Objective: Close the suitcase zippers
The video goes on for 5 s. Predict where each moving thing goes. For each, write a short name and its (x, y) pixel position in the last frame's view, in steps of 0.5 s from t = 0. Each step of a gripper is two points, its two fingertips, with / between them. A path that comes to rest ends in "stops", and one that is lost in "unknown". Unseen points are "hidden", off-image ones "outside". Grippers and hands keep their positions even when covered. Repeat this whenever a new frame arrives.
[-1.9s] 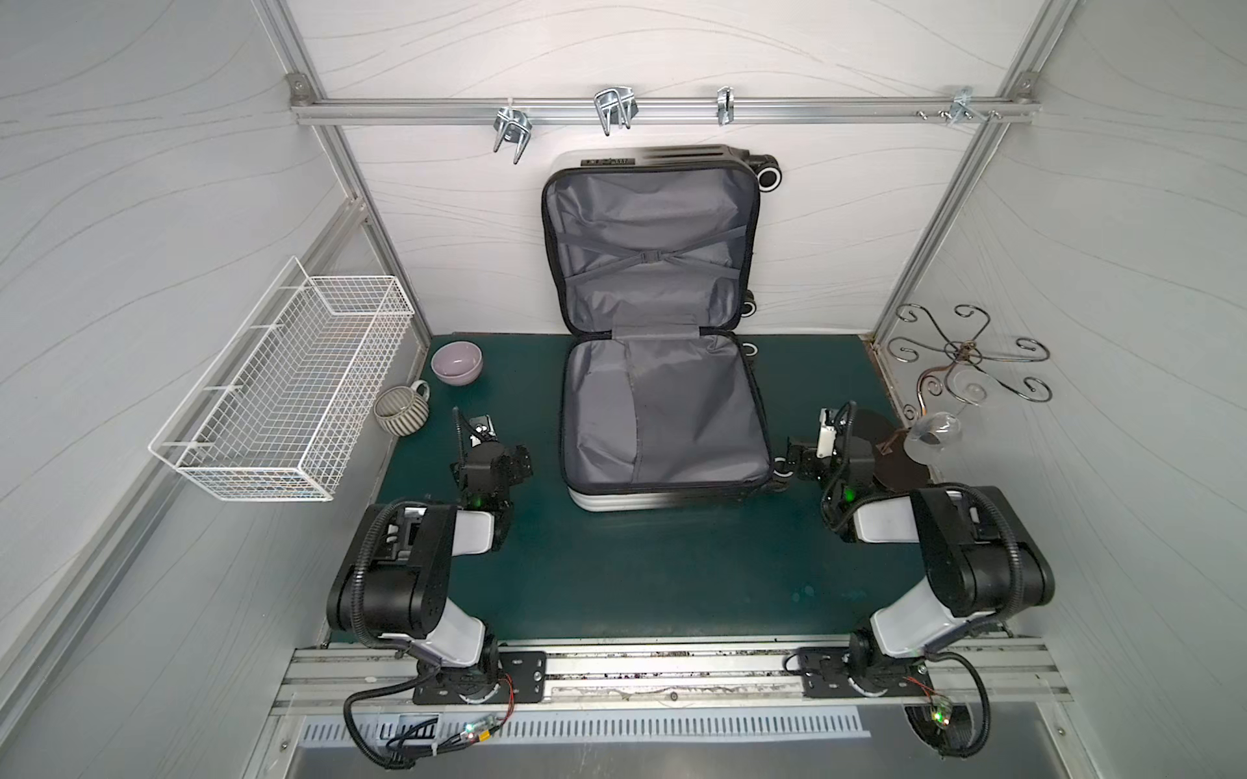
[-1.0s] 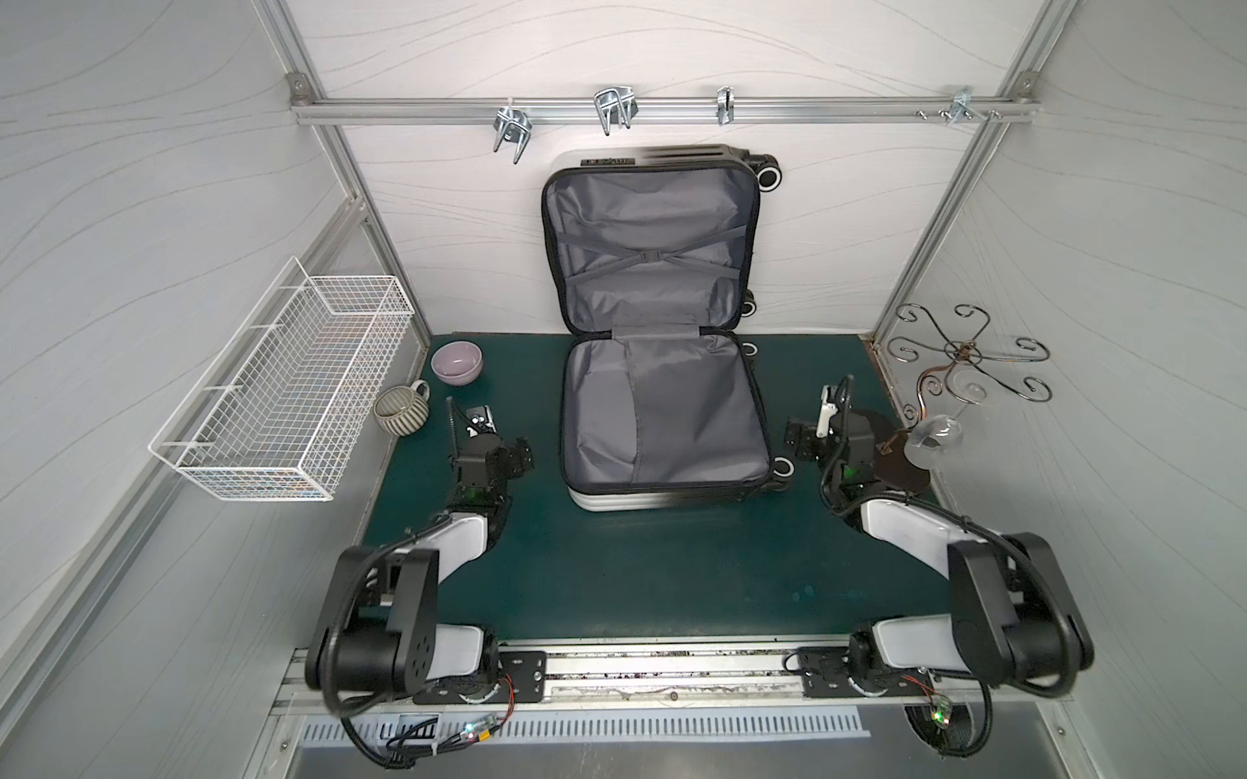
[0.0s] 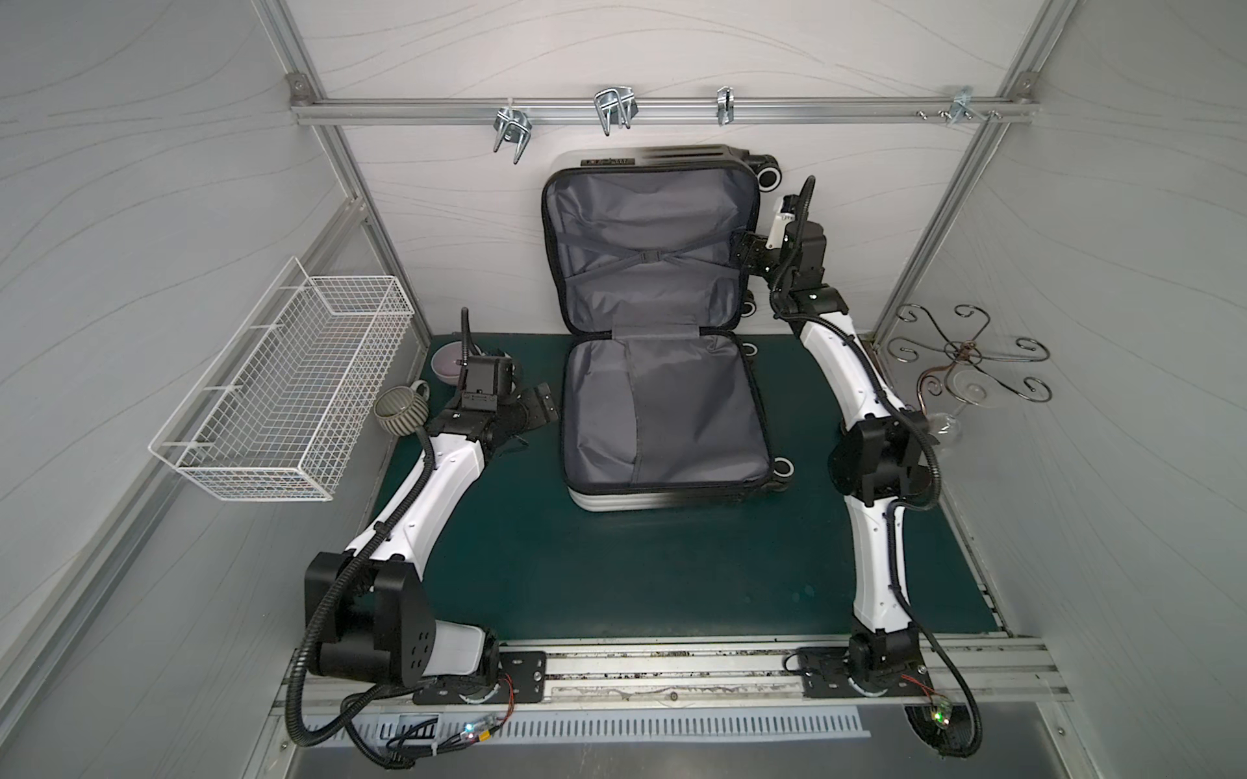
black and silver suitcase: (659, 333) (659, 333) (661, 340) (662, 375) (646, 404) (631, 407) (633, 405) (633, 405) (636, 404) (634, 392) (633, 388)
left gripper: (555, 421)/(546, 386) (572, 462)/(564, 439) (601, 481)/(592, 467) (575, 461)/(568, 447) (544, 453)/(538, 439) (522, 460)/(514, 446) (519, 458)/(511, 440) (540, 461)/(526, 441) (560, 426)/(538, 406) (562, 369)/(540, 344) (559, 376)/(542, 347)
right gripper: (736, 257)/(740, 238) (747, 250)/(751, 229) (752, 270)/(756, 249) (753, 354)/(757, 337) (733, 449)/(741, 437) (727, 529)/(739, 514) (765, 451)/(780, 430) (756, 409)/(764, 386) (711, 465)/(713, 443) (626, 497)/(626, 475) (723, 427)/(723, 402)

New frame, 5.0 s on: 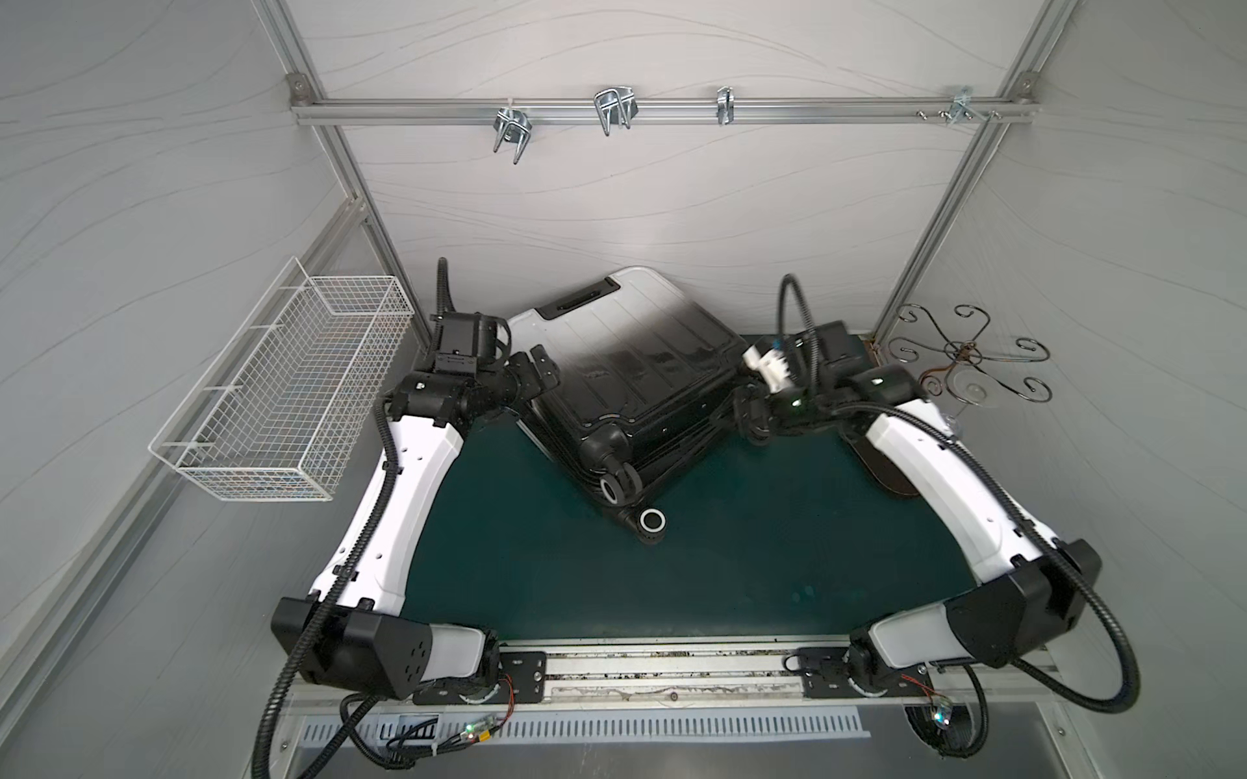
black and silver suitcase: (633, 388) (629, 388) (594, 407) (558, 421) (552, 421) (551, 421) (549, 411) (548, 405) stops
left gripper: (559, 378)/(542, 349) (581, 460)/(563, 432) (553, 380)/(536, 345) (610, 451)/(595, 422) (676, 521)/(669, 505) (677, 523)/(673, 507) (661, 508)/(657, 491) (649, 498)/(645, 480) (646, 496)/(642, 478) stops
right gripper: (735, 421)/(735, 395) (729, 364)/(736, 347) (678, 427)/(678, 405) (672, 480)/(674, 460) (716, 492)/(720, 474) (707, 506)/(709, 490) (682, 510)/(685, 496) (664, 508)/(668, 495) (656, 503)/(659, 492) (648, 499)/(650, 490) (645, 496)/(647, 486)

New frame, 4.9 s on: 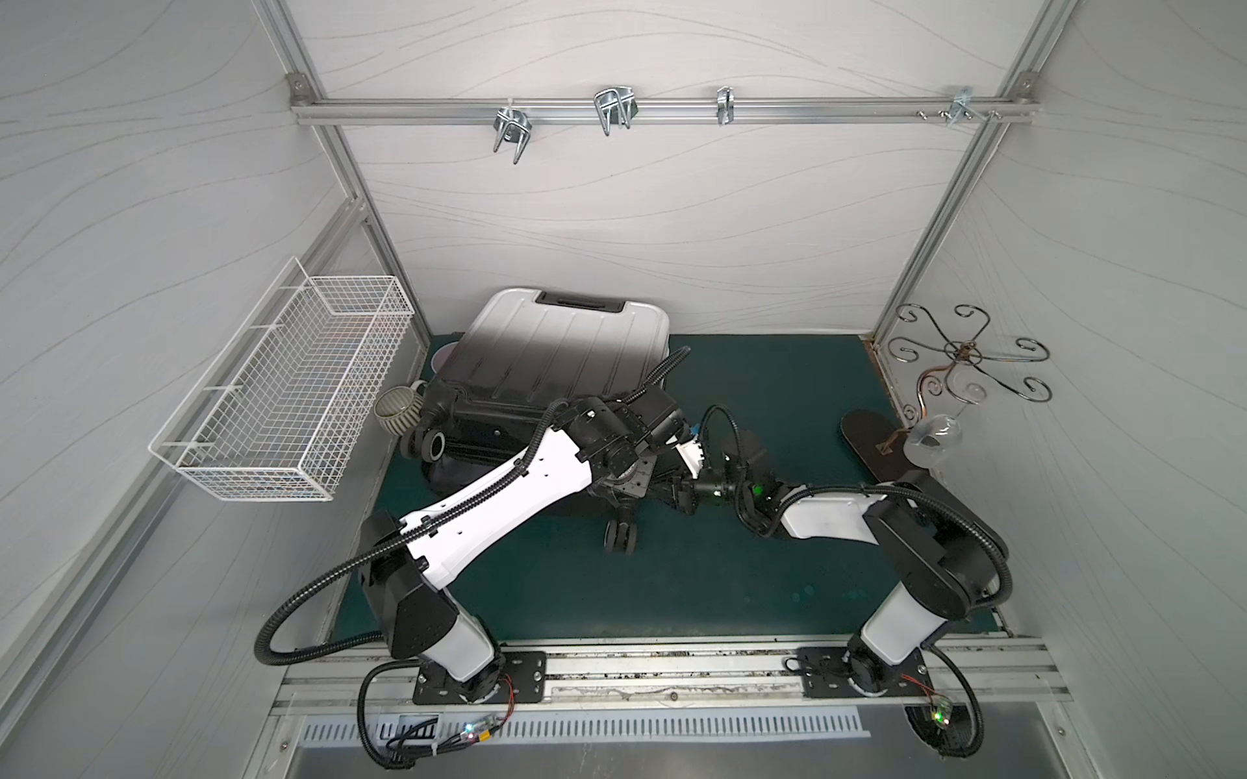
black and silver suitcase: (544, 401) (548, 403) (590, 393) (620, 376) (613, 375) stops
left gripper: (641, 489)/(637, 471) (645, 491)/(641, 473) (693, 447)/(687, 430) (720, 421)/(715, 403) (708, 422)/(703, 404) (696, 422)/(692, 405) stops
right gripper: (645, 493)/(647, 483) (645, 516)/(651, 506) (684, 495)/(692, 486) (691, 480)/(700, 472) (688, 476)/(695, 466) (685, 472)/(689, 461) (691, 470)/(695, 457) (701, 469)/(705, 454) (707, 465)/(711, 450) (696, 457)/(700, 445) (690, 456)/(694, 445)

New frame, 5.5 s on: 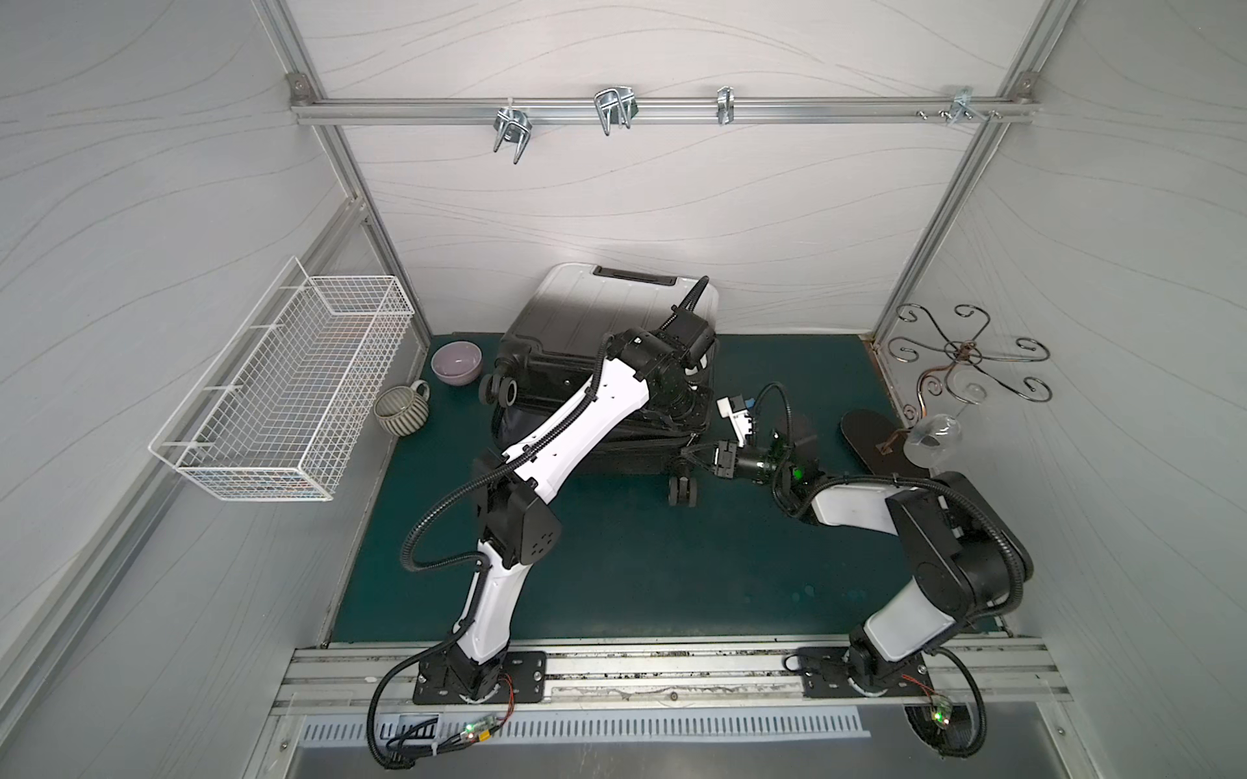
black and silver suitcase: (606, 374) (606, 374) (611, 374) (623, 374) (631, 374) (633, 372) (651, 374) (666, 370) (682, 366) (692, 372) (701, 371)
left gripper: (696, 417)/(692, 399) (698, 414)/(694, 397) (673, 414)/(669, 396) (606, 415)/(603, 397) (559, 417)/(557, 397) (563, 417)/(561, 397) (586, 409)/(583, 391) (597, 399)/(596, 382) (608, 389)/(610, 372) (626, 419)/(626, 400) (643, 430)/(640, 411)
right gripper: (684, 456)/(688, 446) (675, 459)/(679, 450) (677, 462)/(681, 452) (695, 463)/(700, 452) (707, 464)/(713, 452) (709, 460)/(715, 448) (713, 456)/(721, 446) (674, 454)/(682, 444) (635, 452)/(643, 442) (623, 468)/(632, 459) (613, 477)/(622, 469)

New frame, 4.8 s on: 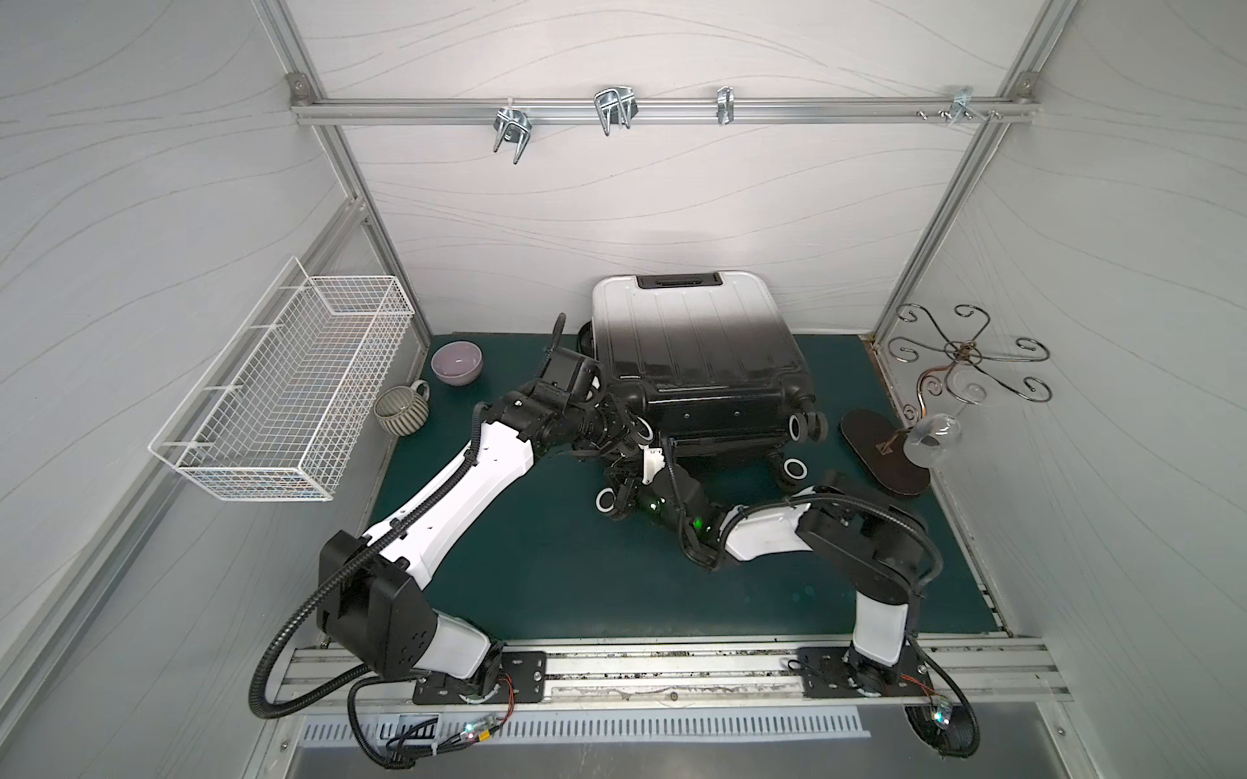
left gripper: (637, 436)/(635, 417) (653, 421)/(647, 401) (654, 432)/(649, 412) (656, 443)/(652, 422) (622, 461)/(623, 438) (576, 482)/(583, 457) (579, 495)/(586, 472) (602, 495)/(604, 478) (625, 495)/(622, 484) (640, 492)/(634, 484) (640, 486)/(634, 479)
right gripper: (616, 477)/(625, 469) (608, 477)/(618, 467) (650, 454)/(657, 441) (692, 432)/(696, 414) (672, 430)/(677, 411) (621, 439)/(629, 421) (613, 433)/(623, 417) (622, 438)/(629, 421) (630, 443)/(635, 424) (636, 444)/(640, 425) (641, 444)/(645, 425)

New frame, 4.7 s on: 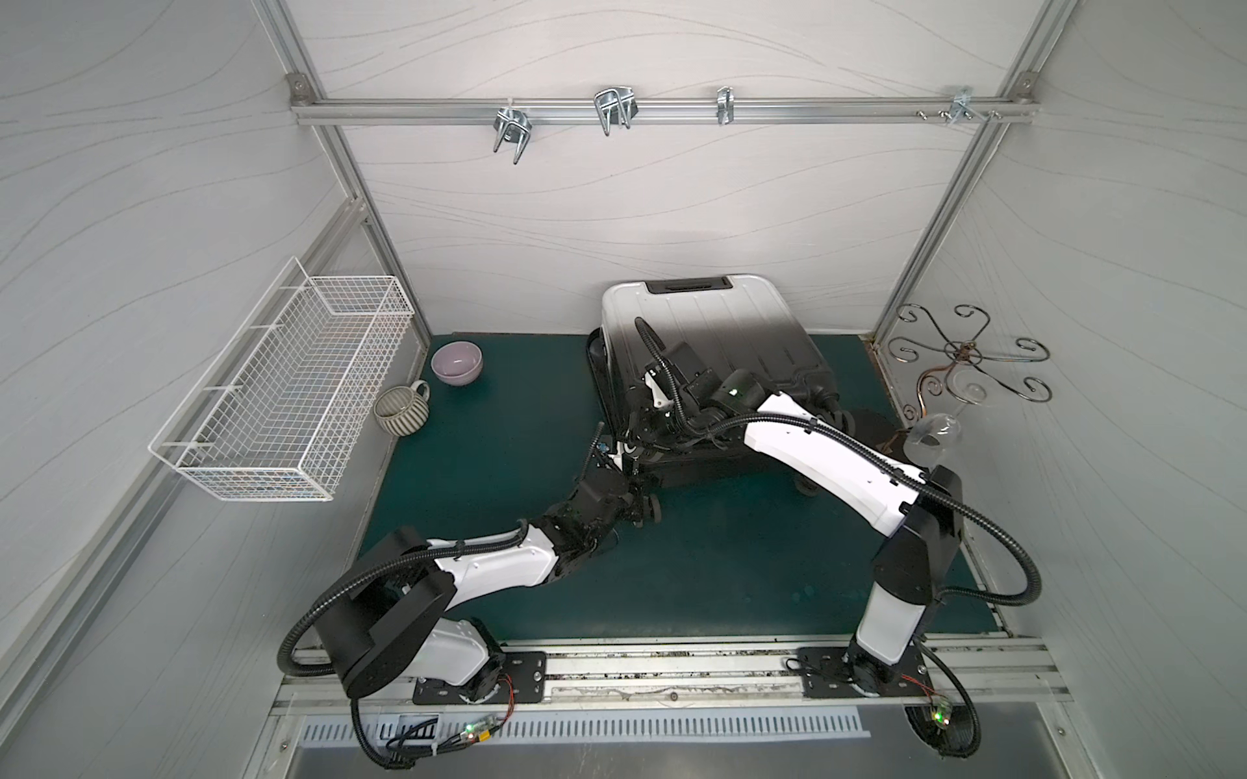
left gripper: (641, 489)/(635, 481) (639, 485)/(633, 477) (608, 487)/(608, 458) (633, 483)/(630, 466) (642, 479)/(636, 468) (625, 474)/(619, 461) (608, 469)/(602, 454) (645, 501)/(639, 483) (662, 508)/(657, 497) stops
right gripper: (637, 442)/(641, 423) (643, 446)/(647, 427) (657, 458)/(661, 438) (653, 450)/(657, 431) (652, 448)/(656, 429) (655, 454)/(659, 434) (659, 460)/(662, 440) (666, 464)/(670, 444) (662, 462)/(666, 442) stops

